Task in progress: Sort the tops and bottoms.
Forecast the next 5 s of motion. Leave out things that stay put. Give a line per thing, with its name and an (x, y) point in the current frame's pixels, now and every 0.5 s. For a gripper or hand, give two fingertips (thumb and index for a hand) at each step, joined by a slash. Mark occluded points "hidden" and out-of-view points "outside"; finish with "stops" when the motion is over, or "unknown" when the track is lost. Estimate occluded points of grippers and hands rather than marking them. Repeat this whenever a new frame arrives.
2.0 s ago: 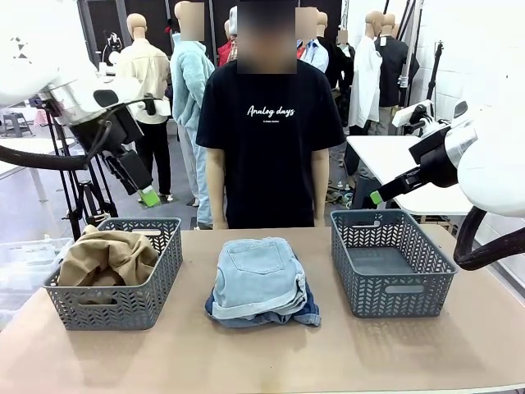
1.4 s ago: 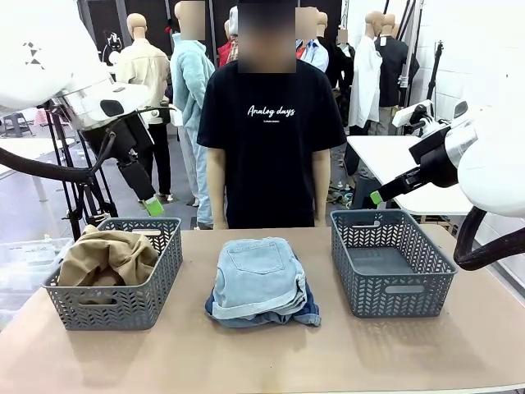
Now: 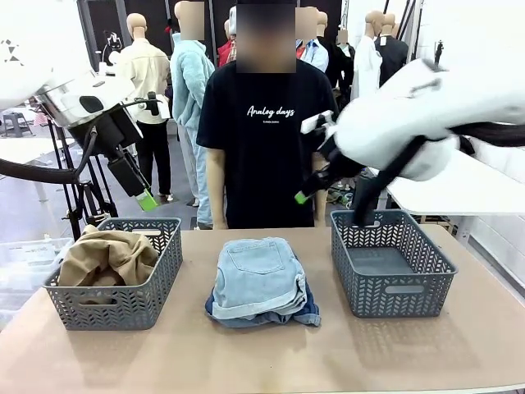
light blue denim shorts: (259, 280) (259, 280) (259, 280) (259, 280) (259, 280) (260, 281) (260, 282) (261, 278) (263, 256) (265, 235) (268, 217)
robot's right gripper: (324, 189)/(300, 199) (293, 221)/(274, 233) (295, 220)/(276, 232) (271, 235)/(254, 250) (261, 251)/(248, 269) (257, 263)/(245, 280) (255, 269)/(247, 283) (255, 277)/(252, 281) (257, 267)/(256, 268) (267, 200)/(266, 201) (269, 198)/(268, 199)

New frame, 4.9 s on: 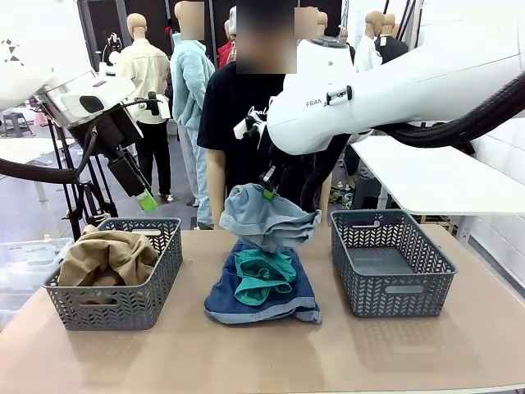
light blue denim shorts: (267, 218) (270, 213) (276, 199) (276, 204) (276, 204) (276, 204) (276, 204) (276, 204) (276, 204) (291, 185) (343, 158)
hand on the right: outside outside outside outside outside (365, 206)/(374, 213) (384, 170)/(393, 182) (379, 173)/(388, 188) (373, 175)/(382, 193) (374, 176)/(383, 194) (384, 175)/(390, 192)
robot's right gripper: (269, 195)/(268, 197) (271, 188)/(269, 189) (277, 173)/(275, 174) (276, 177)/(275, 179) (276, 177)/(274, 178) (276, 177)/(274, 178) (276, 177)/(274, 178) (276, 177)/(274, 178) (276, 177)/(274, 178) (290, 149)/(289, 150) (357, 131)/(355, 133)

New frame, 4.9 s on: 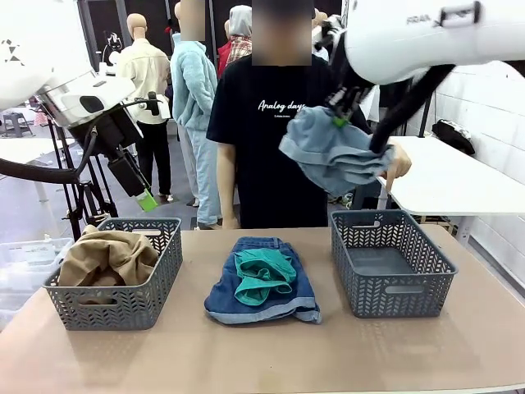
light blue denim shorts: (335, 151) (378, 187) (382, 189) (394, 195) (390, 221) (388, 229) (391, 227) (384, 240) (378, 254) (377, 257) (377, 258)
hand on the left: (238, 236)/(233, 248) (240, 236)/(234, 247) (243, 236)/(237, 247) (247, 236)/(242, 247) (248, 235)/(243, 246) outside outside outside outside outside outside
hand on the right: (382, 176)/(388, 193) (391, 174)/(398, 188) outside outside outside outside outside outside outside outside outside
robot's right gripper: (344, 124)/(342, 125) (388, 160)/(385, 161) (382, 159)/(379, 160) (403, 170)/(401, 170) (399, 200)/(396, 200) (396, 206)/(394, 206) (401, 199)/(398, 199) (394, 225)/(392, 225) (390, 246)/(388, 246) (399, 239)/(385, 240) (412, 229)/(382, 230)

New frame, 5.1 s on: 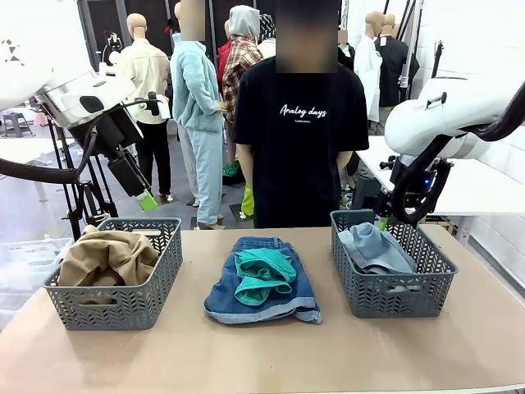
robot's right gripper: (413, 228)/(382, 229) (413, 228)/(382, 229) (413, 228)/(382, 229) (413, 228)/(382, 229) (415, 215)/(386, 223) (408, 183)/(387, 200) (392, 175)/(381, 196) (368, 178)/(362, 199) (356, 175)/(354, 197) stops

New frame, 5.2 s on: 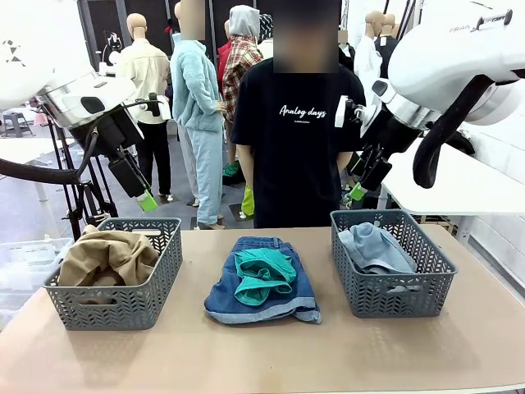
robot's left gripper: (152, 210)/(147, 192) (168, 245)/(166, 228) (166, 240)/(165, 222) (178, 252)/(178, 233) (221, 265)/(225, 245) (236, 266)/(243, 246) (239, 265)/(244, 244) (261, 289)/(269, 264) (252, 289)/(260, 265) (256, 289)/(262, 269) (261, 282)/(263, 273)

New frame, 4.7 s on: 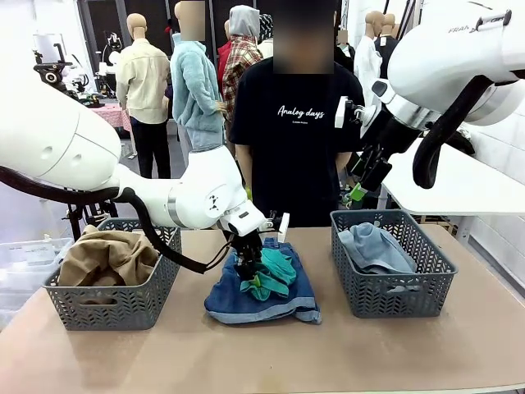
teal top: (266, 273) (266, 270) (266, 270) (266, 249) (266, 221) stops
hand on the left: outside outside outside outside outside outside outside outside (151, 200)/(144, 206) (148, 193)/(142, 202) (145, 183)/(139, 196)
robot's left gripper: (258, 286)/(262, 271) (262, 279)/(263, 275) (264, 277)/(264, 276) (270, 251)/(271, 249) (271, 193)/(271, 191) stops

